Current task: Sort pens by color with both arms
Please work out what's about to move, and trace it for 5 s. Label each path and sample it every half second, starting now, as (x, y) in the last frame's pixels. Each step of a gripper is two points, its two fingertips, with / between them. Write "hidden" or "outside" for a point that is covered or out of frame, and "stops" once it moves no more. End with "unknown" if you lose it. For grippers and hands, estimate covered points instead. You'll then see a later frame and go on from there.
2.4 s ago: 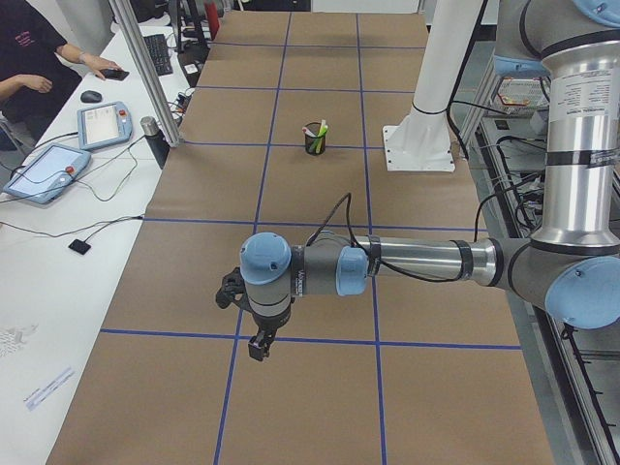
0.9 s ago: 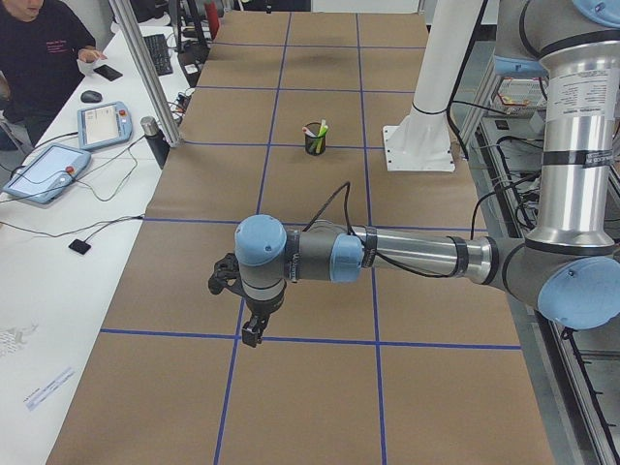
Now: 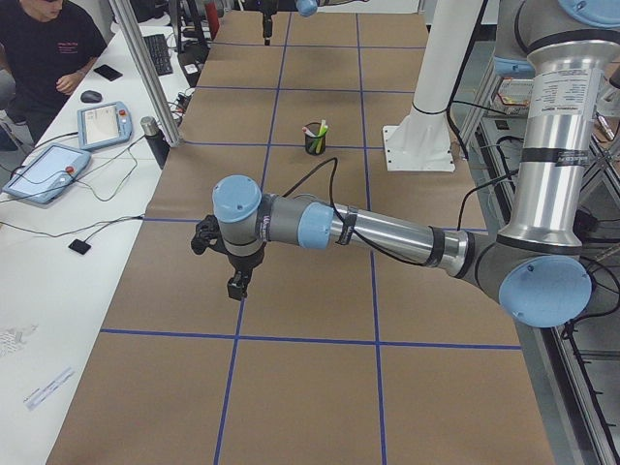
robot's left gripper: (243, 295)/(258, 264) (250, 277)/(262, 247) (253, 275)/(264, 245) (255, 270)/(266, 240) (259, 265)/(269, 235) stops
robot's right gripper: (267, 47)/(266, 40) (270, 63)/(267, 55) (263, 71)/(265, 62) (262, 83)/(268, 73) (272, 102)/(273, 90) (280, 111)/(279, 98) (286, 119)/(280, 105) (291, 124)/(284, 110) (300, 125)/(292, 111) (305, 128)/(297, 114) (306, 129)/(297, 115)

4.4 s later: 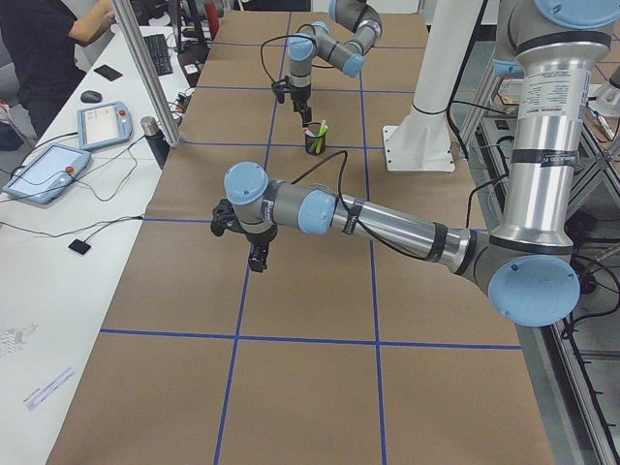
robot's right gripper: (304, 128)/(296, 114) (306, 129)/(297, 114) (306, 129)/(297, 115) (304, 127)/(295, 113) (302, 123)/(293, 109) (303, 119)/(293, 106) (303, 119)/(295, 105) (303, 119)/(301, 105) (305, 122)/(311, 109) (301, 120)/(311, 108) (306, 124)/(316, 112)

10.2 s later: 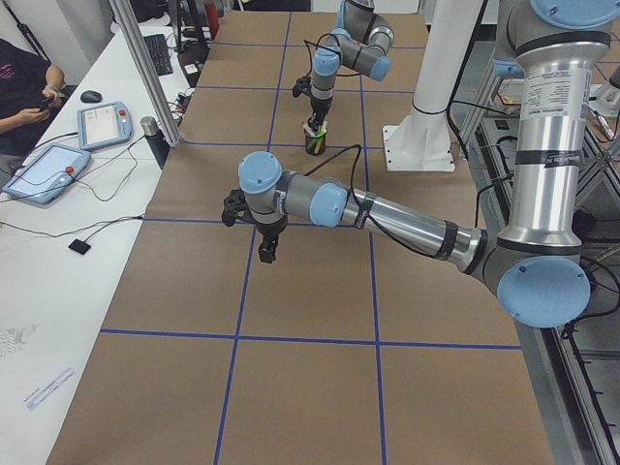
blue marker pen: (316, 138) (316, 138) (316, 138) (317, 133) (318, 126) (316, 119) (298, 110) (279, 101) (259, 108) (257, 113) (259, 117)
robot's right gripper: (315, 132)/(320, 127) (315, 133)/(320, 127) (316, 132)/(319, 128) (317, 131)/(319, 128) (318, 128)/(320, 125) (322, 110)/(324, 107) (311, 97)/(313, 94) (285, 94)/(286, 91) (264, 102)/(265, 100) (254, 111)/(255, 108) (259, 115)/(259, 112)

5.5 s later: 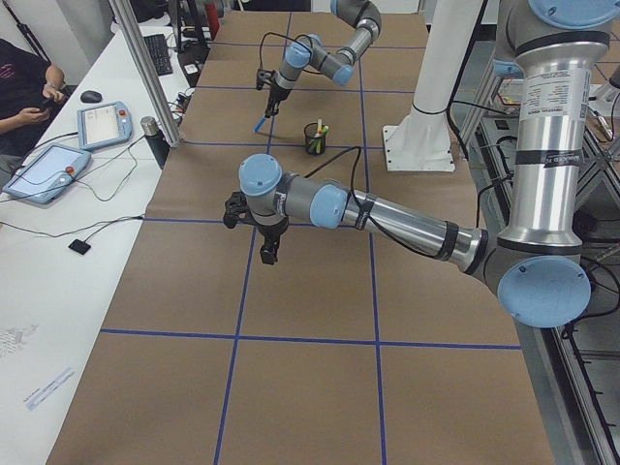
blue marker pen: (262, 122) (271, 132) hidden hidden hidden (272, 134) stops
robot's left gripper: (273, 260)/(282, 230) (273, 260)/(282, 230) (265, 238)/(272, 209) (269, 197)/(271, 171) (293, 159)/(290, 138) (308, 145)/(305, 126) (316, 141)/(316, 123) (321, 144)/(322, 128) (318, 140)/(321, 126) stops
robot's right gripper: (267, 118)/(267, 115) (272, 121)/(271, 110) (273, 109)/(270, 95) (271, 88)/(268, 78) stops

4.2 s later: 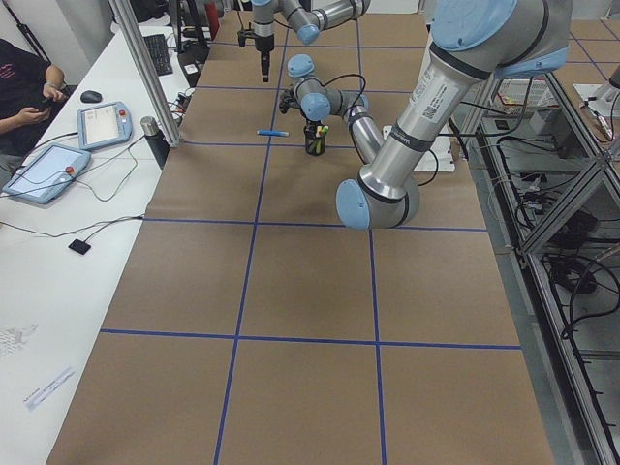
white marker with red cap: (315, 140) (315, 140) (315, 140) (315, 140) (315, 140) (315, 140) (314, 140) (313, 139) (311, 132) (307, 122) (293, 119)
robot's left gripper: (314, 141)/(319, 127) (311, 140)/(316, 127) (316, 140)/(321, 128) (318, 141)/(322, 131) (320, 140)/(323, 134) (321, 139)/(323, 134) (320, 138)/(322, 134) (320, 136)/(322, 133) (324, 129)/(326, 125) (320, 120)/(322, 116) (304, 112)/(305, 108)

